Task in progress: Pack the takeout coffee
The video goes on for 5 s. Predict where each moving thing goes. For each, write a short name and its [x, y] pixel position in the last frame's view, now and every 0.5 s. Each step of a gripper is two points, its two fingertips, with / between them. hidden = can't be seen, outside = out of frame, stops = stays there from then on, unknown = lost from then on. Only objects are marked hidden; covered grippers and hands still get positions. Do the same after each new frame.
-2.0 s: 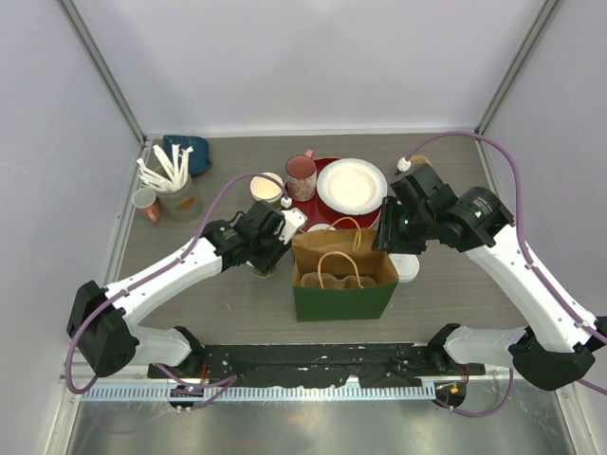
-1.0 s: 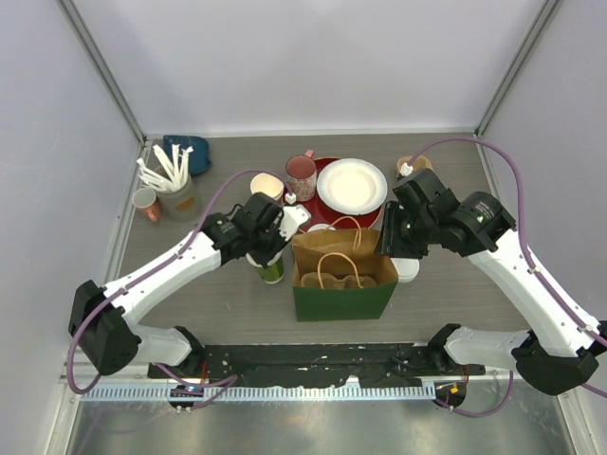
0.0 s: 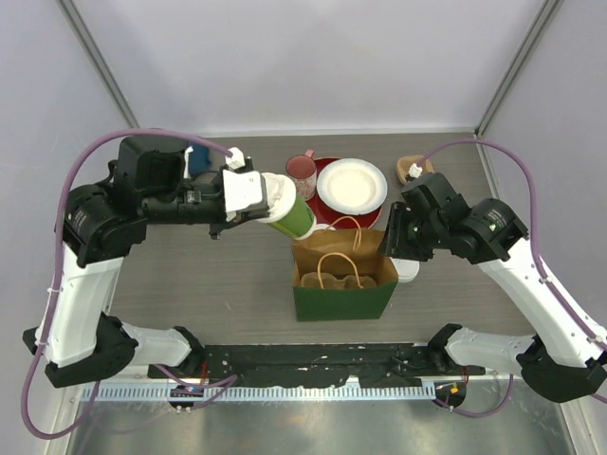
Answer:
green coffee cup with white lid: [287, 207] [323, 230] [315, 213] [308, 250] [311, 256] [313, 261] [316, 265] [312, 265] stops
robot's left gripper: [271, 213]/[271, 213] [307, 235]/[307, 235] [297, 221]/[297, 222] [297, 249]/[297, 250] [310, 272]/[310, 273] [313, 276]/[313, 276] [306, 276]/[306, 277] [301, 276]/[301, 277] stops
robot's right gripper: [380, 252]/[393, 254] [383, 250]/[396, 252] [375, 247]/[389, 249] [343, 260]/[351, 261] [346, 265]/[354, 266] [352, 267]/[359, 268] [334, 250]/[350, 250] [322, 255]/[330, 239] [318, 264]/[317, 249] [320, 272]/[317, 253] [319, 280]/[314, 264]

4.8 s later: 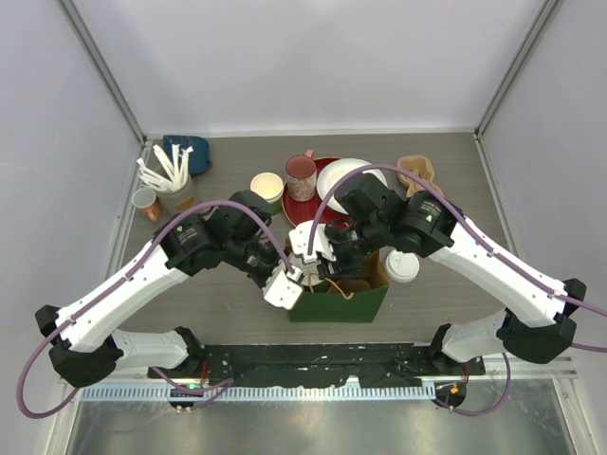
green paper bag: [337, 276] [337, 276] [337, 276] [337, 276] [337, 276] [333, 272] [329, 270] stops
robot's left gripper: [299, 276]/[299, 277] [300, 276]/[300, 276] [299, 277]/[299, 277] [299, 271]/[299, 271] [299, 272]/[299, 272] [299, 271]/[298, 273] [302, 258]/[296, 273] [293, 244]/[288, 269] [275, 200]/[290, 222] [271, 219]/[286, 228] [279, 231]/[286, 237]
robot's right gripper: [320, 277]/[315, 260] [316, 278]/[312, 266] [316, 281]/[309, 262] [312, 278]/[309, 268] [309, 273]/[309, 273] [310, 273]/[310, 273] [304, 267]/[304, 267] [305, 263]/[305, 263] [317, 276]/[317, 276] [309, 272]/[309, 272] [298, 279]/[298, 279]

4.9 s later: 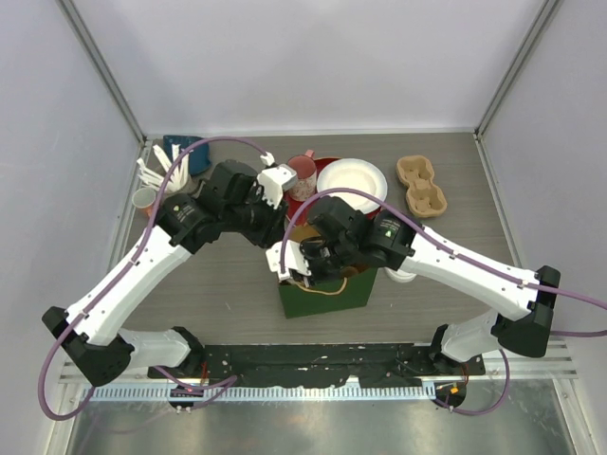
robot's left gripper: [279, 232]/[286, 237] [292, 238]/[292, 239] [293, 237]/[293, 237] stops
robot's right gripper: [300, 279]/[300, 279] [295, 286]/[295, 286] [298, 296]/[298, 296] [301, 303]/[301, 303] [302, 305]/[299, 291] [304, 301]/[301, 285] [304, 298]/[300, 277] [303, 295]/[297, 263] [302, 282]/[299, 248] [301, 266]/[303, 231] [281, 228]/[294, 188]

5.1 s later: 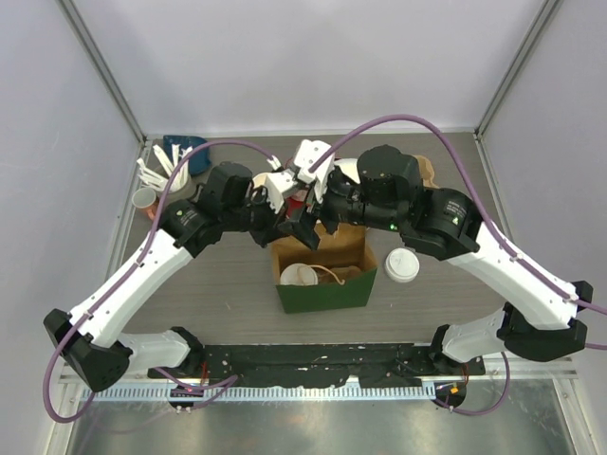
green coffee cup with white lid: [300, 282] [294, 292] [275, 297] [265, 298] [253, 295] stops
green paper bag: [323, 268] [316, 275] [293, 280] [278, 278] [270, 275] stops
robot's left gripper: [291, 233]/[291, 233] [271, 247]/[272, 247] [244, 255]/[245, 255] [225, 261]/[225, 262] [229, 251]/[229, 251] [226, 253]/[226, 253] [225, 255]/[225, 255] [227, 254]/[227, 254] stops
robot's right gripper: [281, 222]/[298, 184] [326, 165]/[358, 152] [335, 201]/[361, 189] [328, 208]/[349, 199] [321, 234]/[337, 219] [326, 239]/[325, 220] [325, 252]/[319, 234] [325, 251]/[320, 236] [318, 252]/[315, 243] [322, 253]/[318, 241] [322, 246]/[322, 246]

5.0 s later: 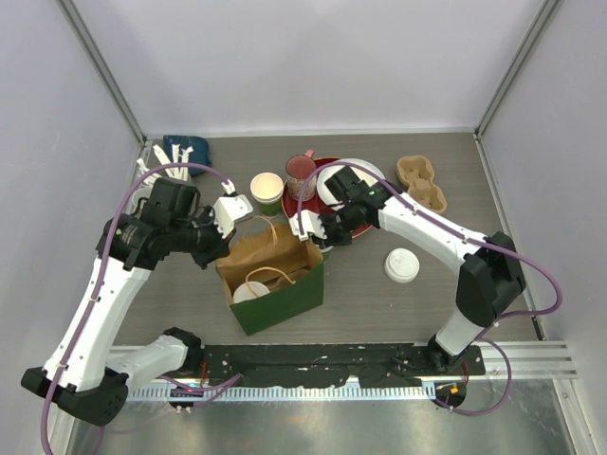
green coffee cup with white lid: [253, 298] [257, 295] [256, 293] [242, 286] [236, 283] stops
green paper bag: [271, 278] [277, 276] [276, 274] [257, 264] [252, 261] stops
green paper cup: [319, 244] [327, 248] [330, 250] stops
white cup lid: [320, 234] [333, 226] [334, 226] [329, 239] [328, 243] [328, 245] [326, 246] [328, 246] stops
robot's left gripper: [229, 252]/[229, 252] [235, 247]/[235, 247] [238, 245]/[238, 245] [213, 241]/[213, 241] [207, 237]/[207, 237] stops
robot's right gripper: [322, 246]/[322, 246] [333, 234]/[333, 234] [333, 234]/[333, 234] [330, 244]/[330, 244] [328, 249]/[328, 249] [329, 255]/[329, 255] [332, 261]/[331, 253] [325, 249]/[324, 232] [317, 221]/[317, 221] [328, 250]/[328, 250] [324, 244]/[328, 232]

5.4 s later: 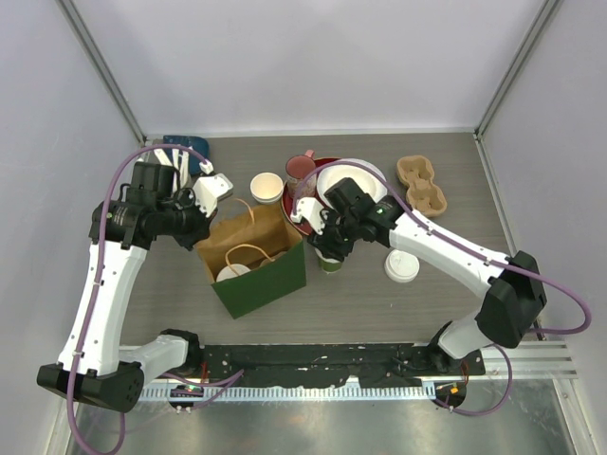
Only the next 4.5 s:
green paper cup: [331, 253] [333, 250] [334, 253] [338, 262] [340, 262] stops
white cup lid: [331, 246] [333, 246] [335, 246] [340, 249] stops
robot's left gripper: [209, 234]/[209, 234] [209, 234]/[209, 234] [209, 234]/[209, 234] [213, 234]/[213, 234] [213, 234]/[213, 235] [213, 235]/[213, 235] [212, 233]/[212, 233] [202, 221]/[214, 235] [194, 192]/[206, 200] [296, 189]/[296, 189]
robot's right gripper: [325, 255]/[329, 244] [329, 255]/[331, 250] [330, 255]/[331, 251] [334, 254]/[334, 254] [333, 263]/[333, 262] [331, 271]/[335, 261] [327, 267]/[332, 252] [324, 251]/[332, 239] [340, 229]/[343, 227] [354, 227]/[354, 227]

